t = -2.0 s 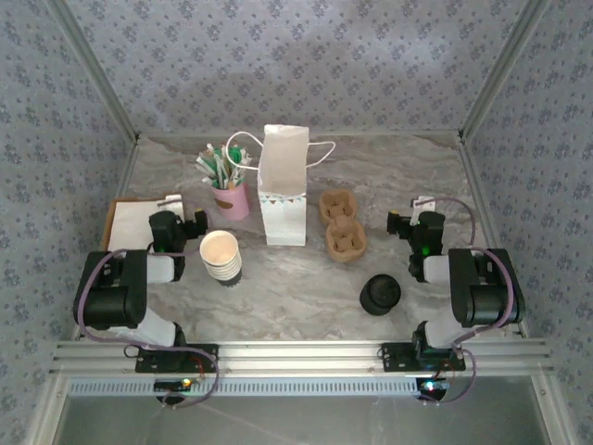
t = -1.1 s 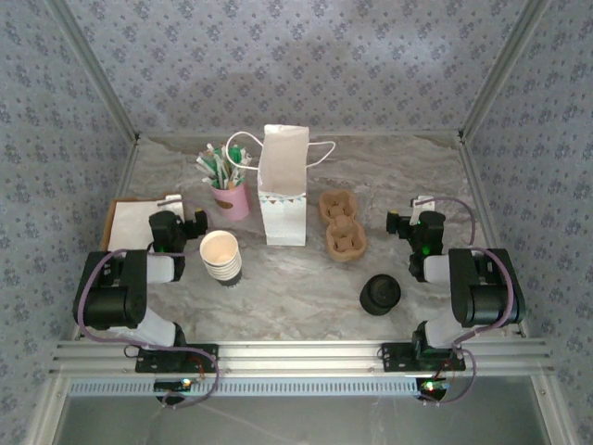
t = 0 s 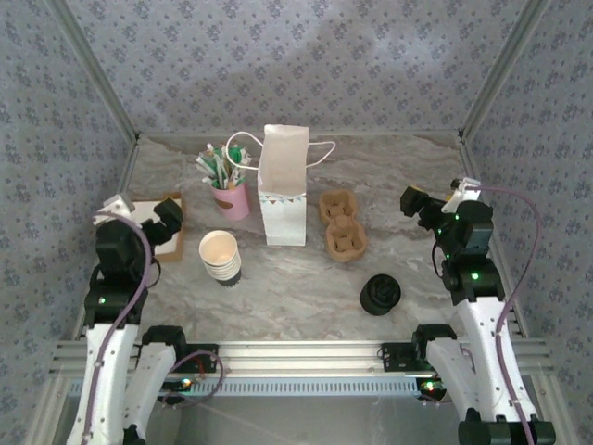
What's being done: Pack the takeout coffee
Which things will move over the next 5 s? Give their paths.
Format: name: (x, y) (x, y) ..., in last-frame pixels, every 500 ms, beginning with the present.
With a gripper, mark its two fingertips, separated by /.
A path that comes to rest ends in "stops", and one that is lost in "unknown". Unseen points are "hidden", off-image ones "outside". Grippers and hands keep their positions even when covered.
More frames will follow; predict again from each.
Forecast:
black paper cup: (221, 253) (221, 253) (221, 253) (221, 253) (221, 253) (221, 252) (218, 245) (237, 242) (261, 247) (297, 275) (297, 286)
robot's left gripper: (137, 220)/(168, 201) (155, 259)/(177, 235) (174, 272)/(191, 255) (185, 259)/(204, 250) (192, 252)/(205, 248) (199, 250)/(201, 250) (196, 243)/(196, 243) (193, 226)/(193, 226) (240, 240)/(240, 240) (281, 268)/(281, 268) (276, 277)/(282, 277)
robot's right gripper: (411, 188)/(444, 198) (384, 216)/(408, 228) (329, 265)/(357, 260) (314, 274)/(346, 259) (316, 269)/(348, 257) (318, 268)/(349, 257) (320, 267)/(350, 256) (328, 268)/(359, 257) (342, 260)/(374, 255) (363, 256)/(396, 261) (364, 258)/(395, 265)

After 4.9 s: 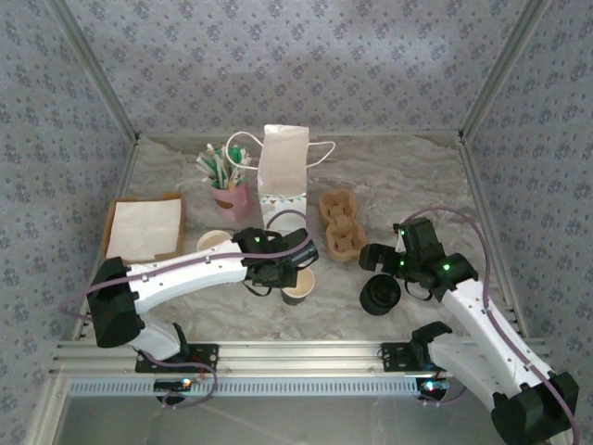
robot's left gripper: (279, 276)/(280, 276) (266, 276)/(290, 278) (275, 256)/(313, 262) (270, 255)/(307, 263) stops
robot's right gripper: (364, 258)/(396, 265) (364, 260)/(395, 268) (380, 265)/(417, 274) (374, 276)/(408, 286) (370, 278)/(402, 288) (368, 283)/(399, 292) (368, 285)/(399, 294) (370, 285)/(397, 293) (373, 287)/(400, 295) stops

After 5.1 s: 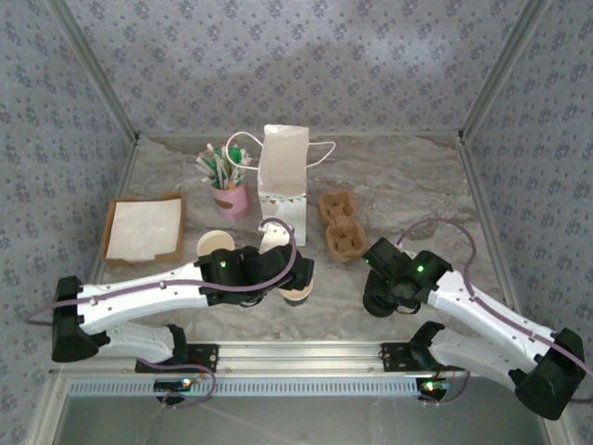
black plastic lid: (385, 290) (387, 287) (389, 285) (390, 283) (392, 281) (386, 270) (357, 273) (327, 277) (297, 281) stops
robot's left gripper: (267, 255)/(305, 263) (303, 259)/(323, 263) (330, 272)/(343, 274) (351, 275)/(358, 276) (348, 282)/(354, 283) (315, 253)/(345, 259) (242, 242)/(278, 246) (220, 253)/(256, 254) stops
robot's right gripper: (375, 287)/(400, 295) (376, 287)/(402, 295) (379, 287)/(403, 296) (378, 287)/(402, 296) (381, 285)/(405, 295) (377, 269)/(402, 276) (333, 268)/(358, 265) (295, 281)/(318, 269) (290, 284)/(313, 271) (287, 285)/(309, 271) (285, 287)/(307, 273)

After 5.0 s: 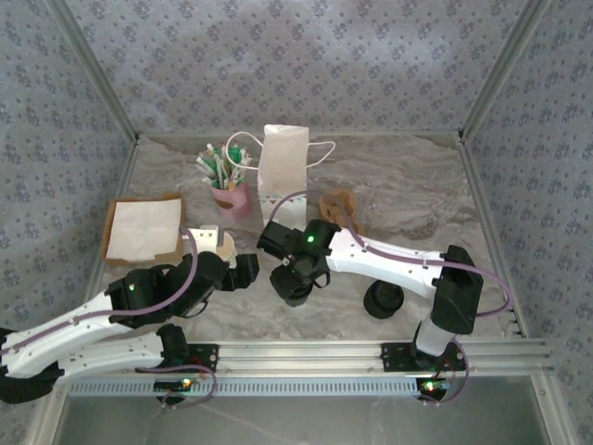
robot's left gripper: (217, 256)/(252, 256) (216, 256)/(252, 257) (216, 256)/(252, 257) (215, 256)/(250, 256) (214, 257)/(249, 257) (215, 257)/(250, 257) (216, 256)/(251, 256) (216, 256)/(251, 256) (216, 256)/(251, 256) (217, 257)/(250, 256) (230, 256)/(239, 256)

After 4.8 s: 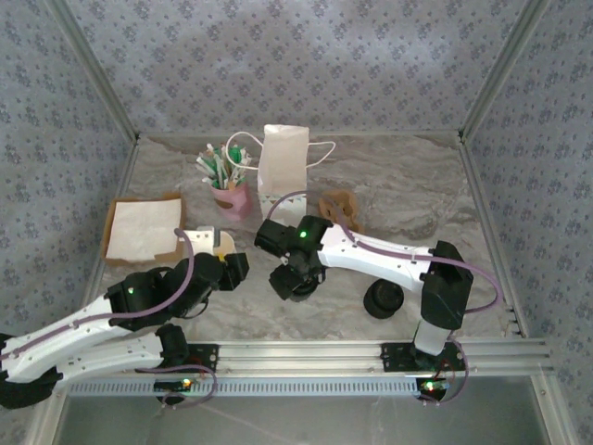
robot's left gripper: (224, 256)/(244, 255) (251, 260)/(251, 260) (270, 260)/(270, 260) (277, 262)/(277, 262) (286, 270)/(286, 269) (288, 274)/(289, 274) (288, 276)/(289, 276) (288, 277)/(289, 276) (283, 275)/(289, 272) (288, 273)/(295, 270) (292, 272)/(296, 270)
robot's right gripper: (287, 289)/(312, 270) (285, 293)/(310, 272) (292, 293)/(315, 273) (296, 294)/(318, 272) (295, 292)/(317, 270) (295, 293)/(317, 271) (293, 290)/(317, 267) (296, 281)/(322, 263) (320, 274)/(343, 266) (322, 276)/(342, 270) (320, 276)/(340, 270)

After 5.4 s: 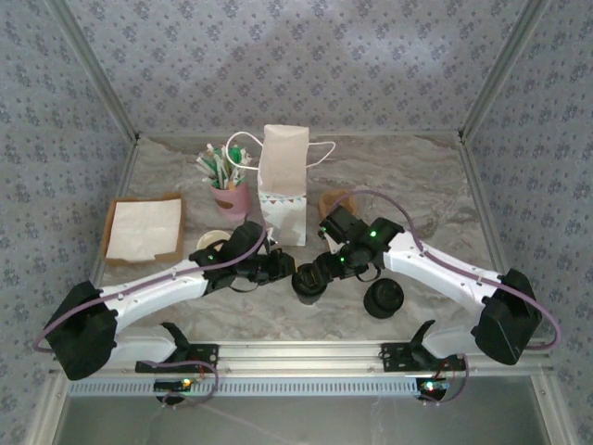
robot's left gripper: (294, 271)/(297, 270) (293, 272)/(296, 270) (291, 276)/(295, 274) (289, 277)/(294, 275) (280, 280)/(287, 278) (286, 288)/(293, 285) (284, 288)/(291, 285) (253, 271)/(273, 266) (230, 271)/(256, 266) stops
robot's right gripper: (320, 277)/(339, 271) (320, 278)/(341, 271) (313, 281)/(337, 271) (312, 283)/(336, 273) (314, 285)/(338, 274) (315, 287)/(339, 276) (316, 287)/(340, 275) (300, 283)/(328, 264) (301, 289)/(327, 269) stops

